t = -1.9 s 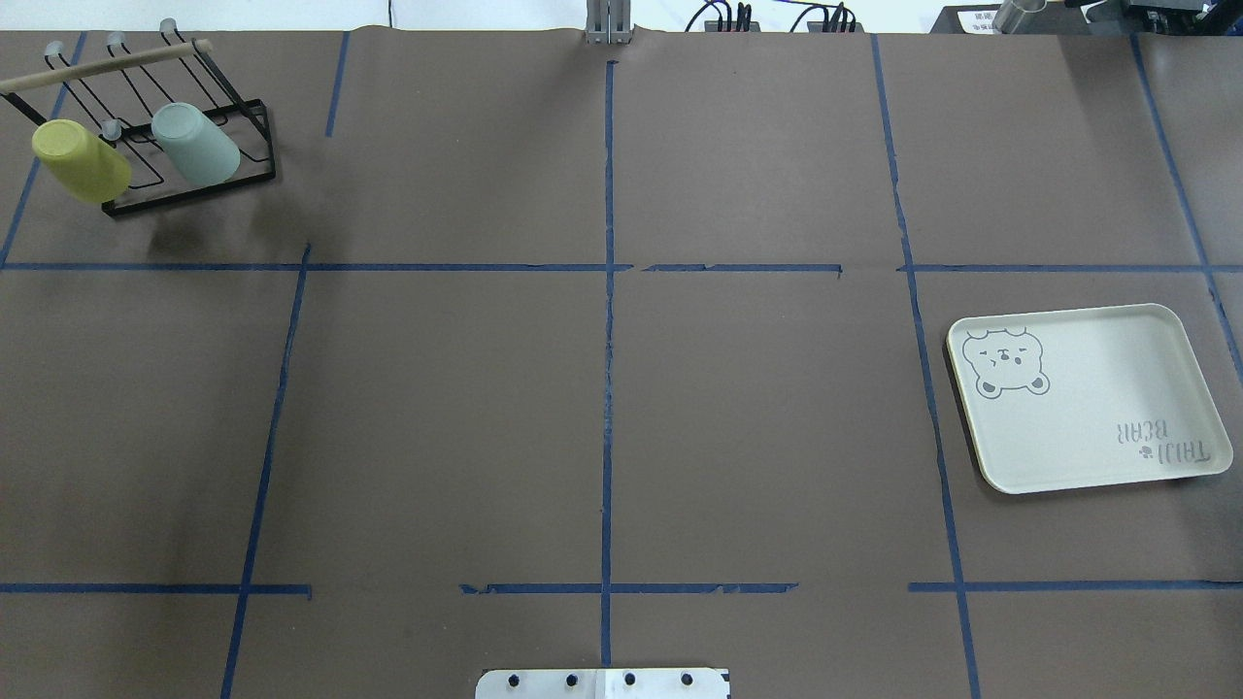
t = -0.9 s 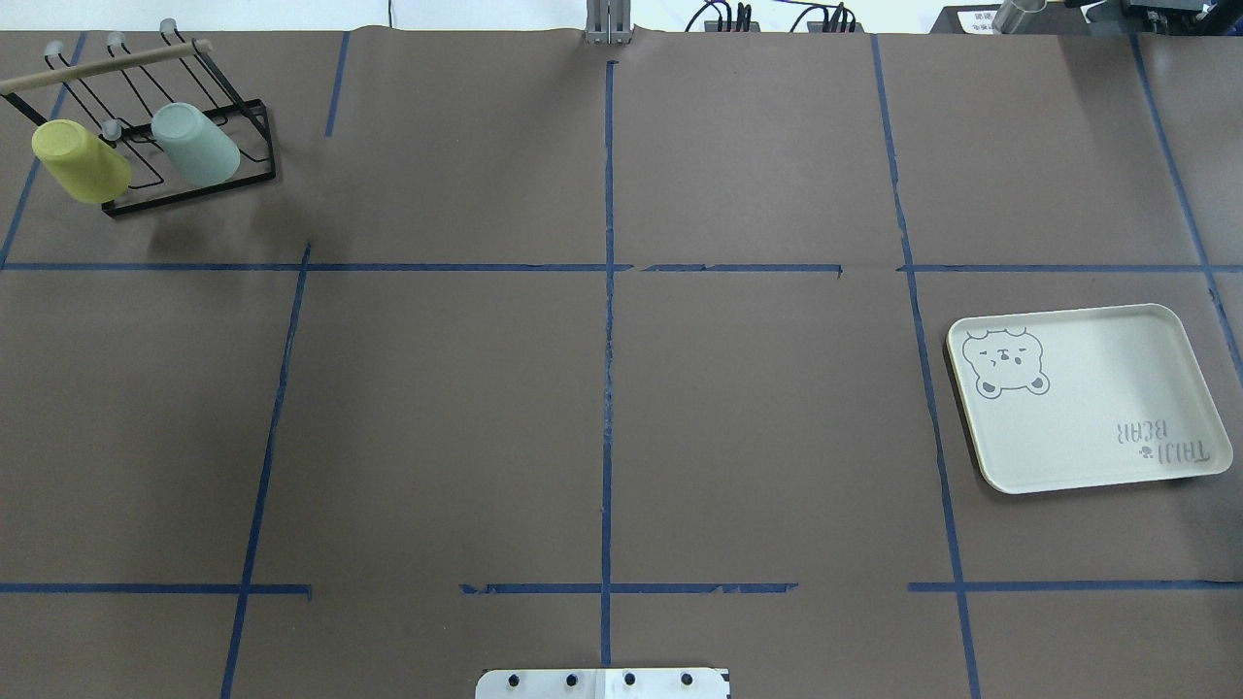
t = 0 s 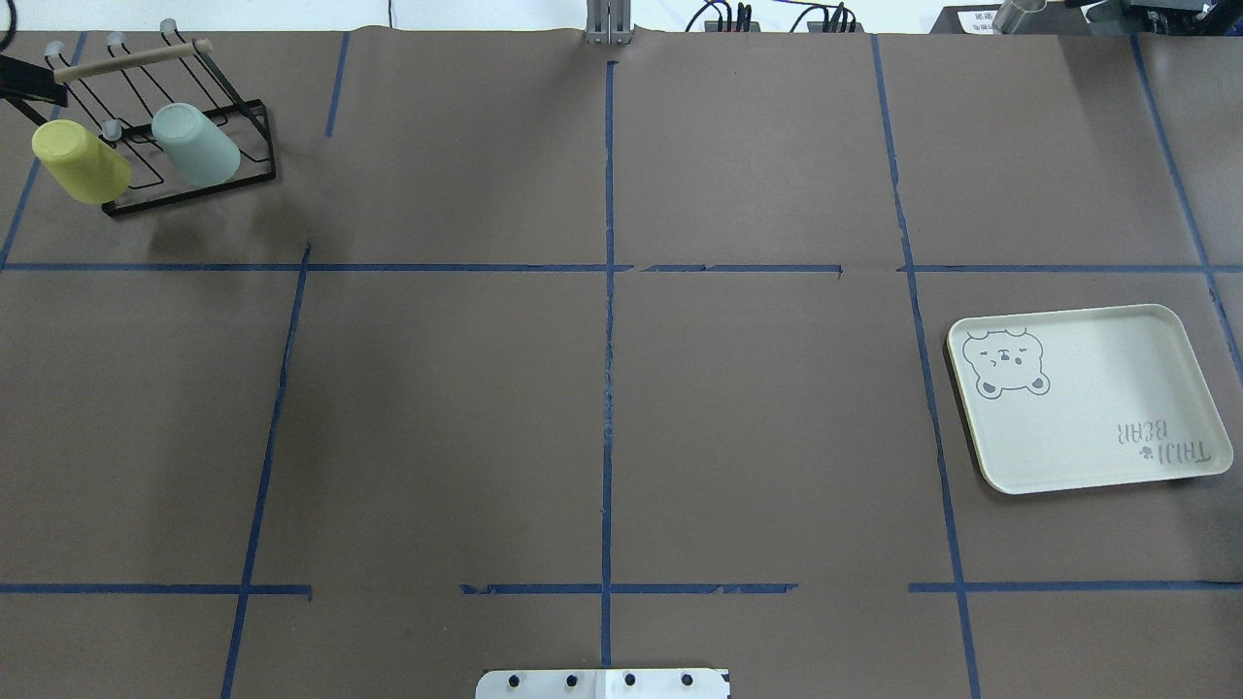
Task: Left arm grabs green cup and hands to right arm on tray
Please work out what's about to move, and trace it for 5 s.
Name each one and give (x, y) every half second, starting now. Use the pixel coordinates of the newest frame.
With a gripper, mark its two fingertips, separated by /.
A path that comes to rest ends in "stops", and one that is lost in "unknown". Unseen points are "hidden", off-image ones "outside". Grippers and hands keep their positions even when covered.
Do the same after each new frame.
pale green cup: (194, 144) (194, 144) (194, 144) (194, 144) (194, 144) (195, 144) (196, 143) (192, 137) (185, 131) (150, 106) (148, 88)
robot's left gripper: outside/(59, 98) (93, 88)/(178, 83) (129, 102)/(207, 95) (139, 118)/(215, 112) (148, 129)/(223, 125) (154, 135)/(229, 131) (160, 135)/(226, 132) (160, 130)/(214, 128) (155, 117)/(211, 118) (105, 94)/(166, 97) (95, 68)/(159, 68)

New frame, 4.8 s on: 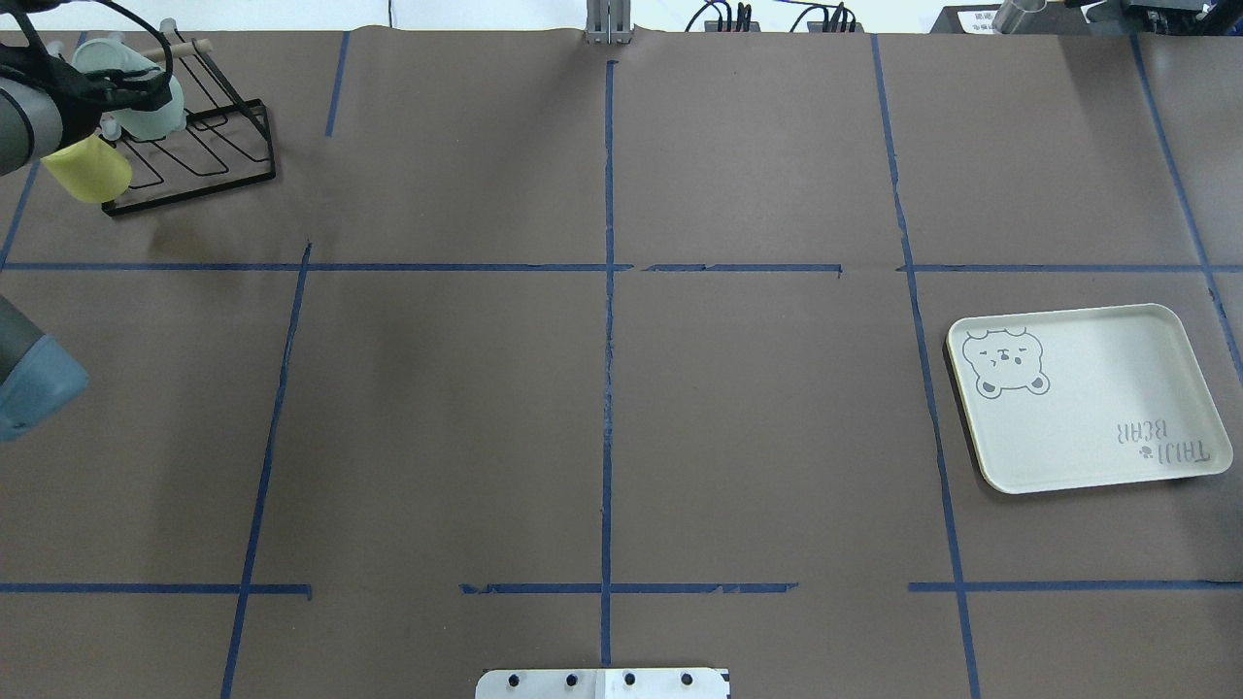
pale green cup: (130, 89) (186, 97) (356, 173) (466, 234) (518, 279) (546, 333) (573, 335) (581, 332) (591, 336) (602, 339) (610, 345)
robot's left gripper: (90, 75)/(154, 77) (141, 88)/(200, 79) (322, 174)/(367, 152) (441, 239)/(473, 207) (497, 285)/(520, 248) (532, 341)/(549, 309) (560, 341)/(571, 303) (568, 338)/(578, 298) (575, 339)/(584, 297) (588, 344)/(597, 300) (600, 357)/(609, 313)
robot's right gripper: outside outside outside (1129, 231)/(1176, 241) (1015, 206)/(1041, 237) (910, 236)/(917, 273) (814, 325)/(805, 356) (716, 335)/(715, 375) (668, 310)/(671, 356) (657, 302)/(659, 350) (655, 300)/(656, 349)

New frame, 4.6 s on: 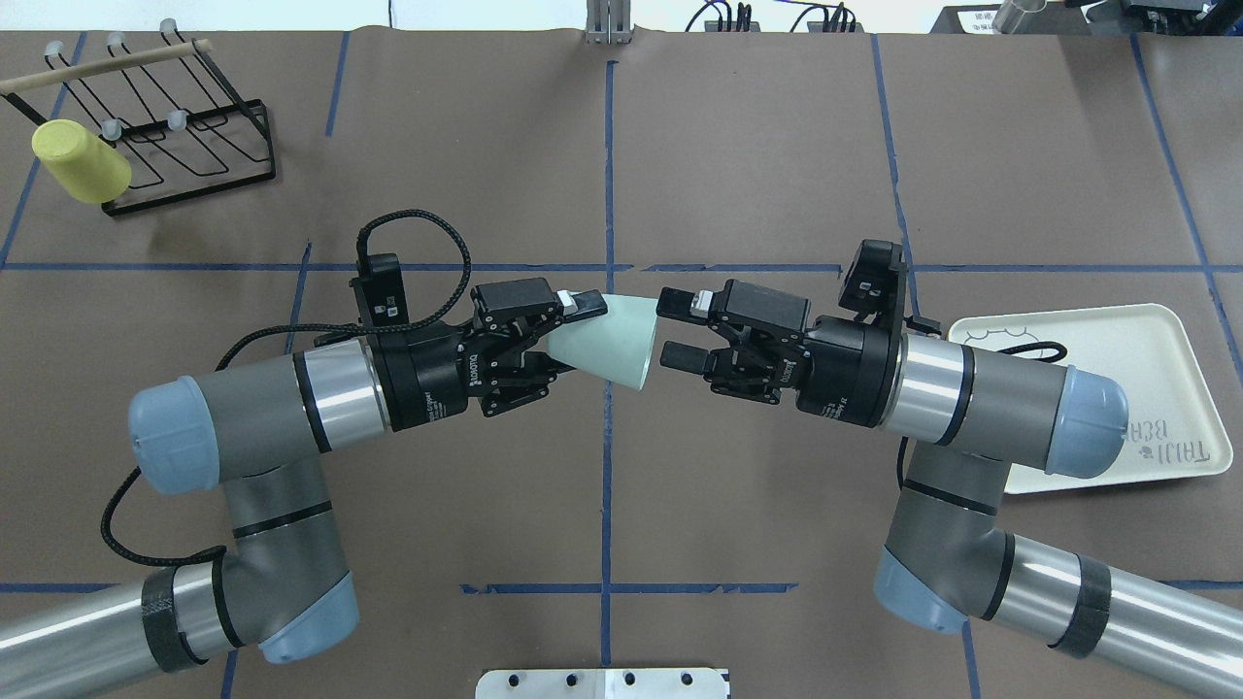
pale green cup: (604, 340) (612, 347) (620, 355) (627, 361) (626, 363) stops
robot's left gripper: (592, 347)/(600, 303) (601, 358)/(610, 314) (606, 365)/(615, 321) (614, 369)/(623, 324) (613, 369)/(623, 325) (612, 370)/(622, 326) (611, 370)/(620, 326) (609, 370)/(618, 326) stops
robot's right gripper: (657, 301)/(659, 350) (652, 297)/(653, 347) (642, 287)/(643, 338) (640, 289)/(641, 340) (633, 295)/(635, 339) (621, 312)/(623, 331) (619, 326)/(621, 342) (619, 334)/(621, 350) (618, 337)/(620, 353) (616, 338)/(618, 351) (618, 347)/(619, 349)

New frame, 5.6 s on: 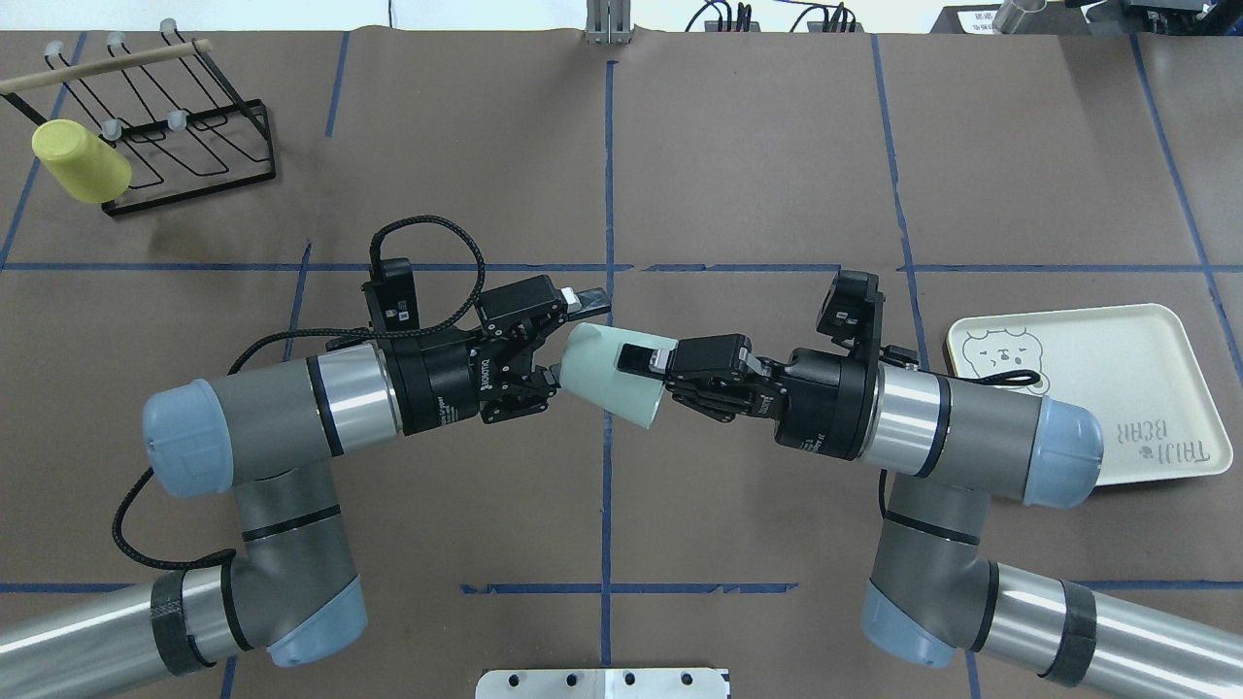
pale green cup: (616, 375) (618, 375) (637, 380) (660, 338) (752, 286) (863, 246) (985, 224) (1092, 247) (1158, 301) (1129, 332) (1100, 364)
robot's left gripper: (592, 362)/(605, 301) (576, 333)/(590, 272) (515, 249)/(533, 186) (383, 128)/(404, 57) (214, 147)/(275, 115) (54, 176)/(138, 191) outside outside outside stops
robot's right gripper: (618, 357)/(618, 358) (619, 358)/(620, 359) (638, 364)/(638, 365) (654, 322)/(655, 323) (726, 259)/(727, 260) (835, 239)/(837, 239) (945, 217)/(947, 216) (1069, 244)/(1071, 244) (1121, 303)/(1123, 302) (1081, 338)/(1083, 337) (1065, 380)/(1079, 378)

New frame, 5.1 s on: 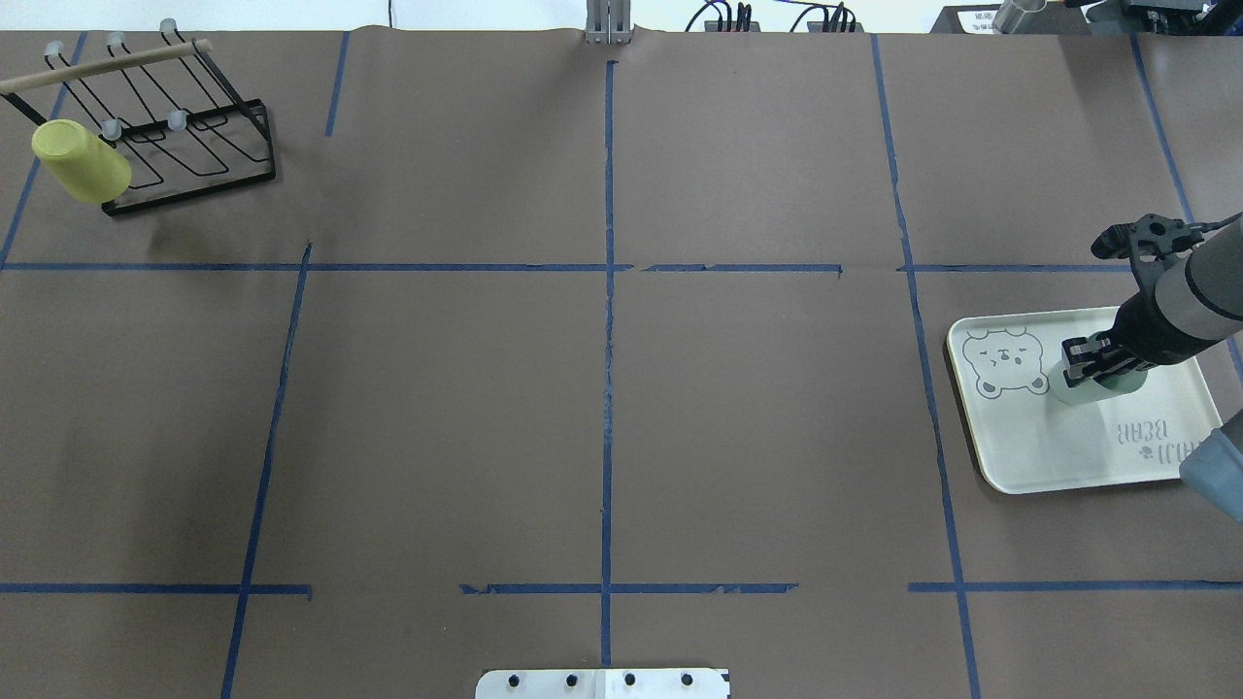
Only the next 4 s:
robot's right gripper: (1062, 381)/(1080, 379) (1049, 369)/(1116, 362) (1132, 347)/(1210, 326) outside outside outside outside stops

